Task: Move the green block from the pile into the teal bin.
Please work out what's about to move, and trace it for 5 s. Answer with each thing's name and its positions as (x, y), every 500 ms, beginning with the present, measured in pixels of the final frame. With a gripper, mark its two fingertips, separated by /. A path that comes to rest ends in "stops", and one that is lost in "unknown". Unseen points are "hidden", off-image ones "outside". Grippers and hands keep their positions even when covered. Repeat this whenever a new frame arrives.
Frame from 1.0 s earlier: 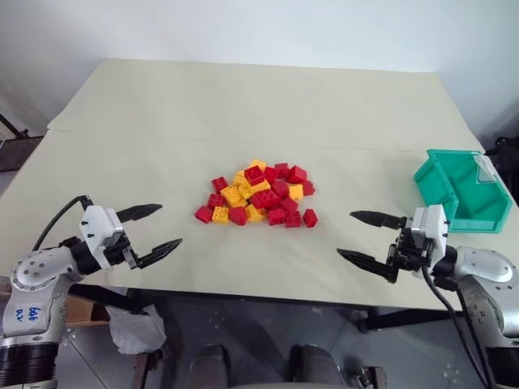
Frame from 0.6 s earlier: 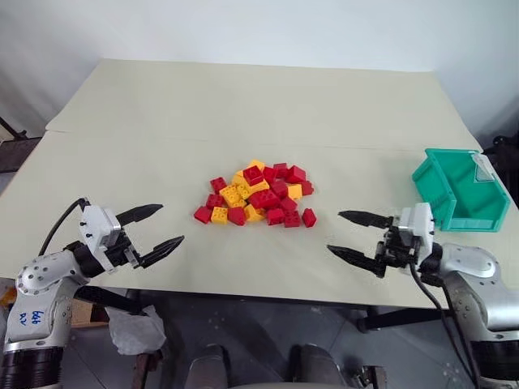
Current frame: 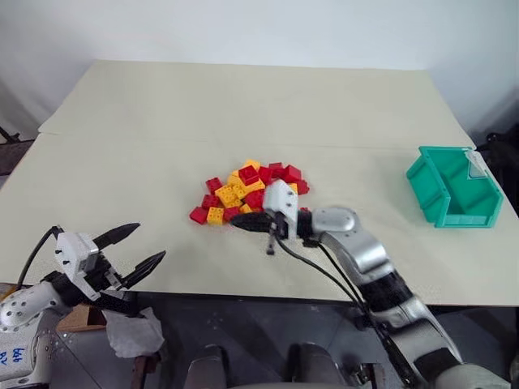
green block: hidden (239, 191) (236, 194) (242, 199) (243, 199) (240, 199) (239, 198) (237, 195) (275, 171) (425, 146) (474, 175)
square red block: (248, 175) (246, 157) (246, 148) (250, 147) (251, 146) (247, 146) (246, 146) (242, 147) (248, 146) stops
long red block: (259, 199) (253, 200) (251, 206) (254, 228) (262, 247) (259, 247) (258, 247) (257, 248) (260, 247) stops
sloped yellow block: (250, 213) (246, 213) (242, 218) (241, 228) (242, 228) (239, 228) (238, 228) (236, 228) (240, 228) stops
small red block: (271, 216) (266, 216) (264, 219) (280, 231) (281, 236) (278, 235) (277, 235) (276, 235) (280, 235) stops
small red block: (276, 170) hidden (273, 155) (277, 155) (278, 154) (275, 153) (273, 153) (271, 154) hidden (280, 154) (278, 153)
long yellow block: (252, 186) (245, 169) (243, 162) (248, 161) (248, 160) (245, 160) (243, 161) (240, 161) (246, 160) stops
left gripper: (140, 224)/(166, 251) (161, 216)/(186, 244) (170, 208)/(194, 237) (171, 211)/(195, 239) (161, 211)/(186, 240) (157, 207)/(182, 234) (158, 209)/(184, 235) (160, 210)/(186, 236) (178, 205)/(202, 234) (240, 197)/(255, 233) (259, 194)/(273, 232)
right gripper: (230, 220)/(230, 223) (231, 174)/(232, 177) (242, 186)/(243, 188) (274, 208)/(274, 212) (315, 195)/(313, 206) (292, 178)/(286, 209) (254, 178)/(244, 205) (237, 183)/(230, 203) (277, 161)/(266, 179) (430, 136)/(410, 150) (487, 158)/(466, 169)

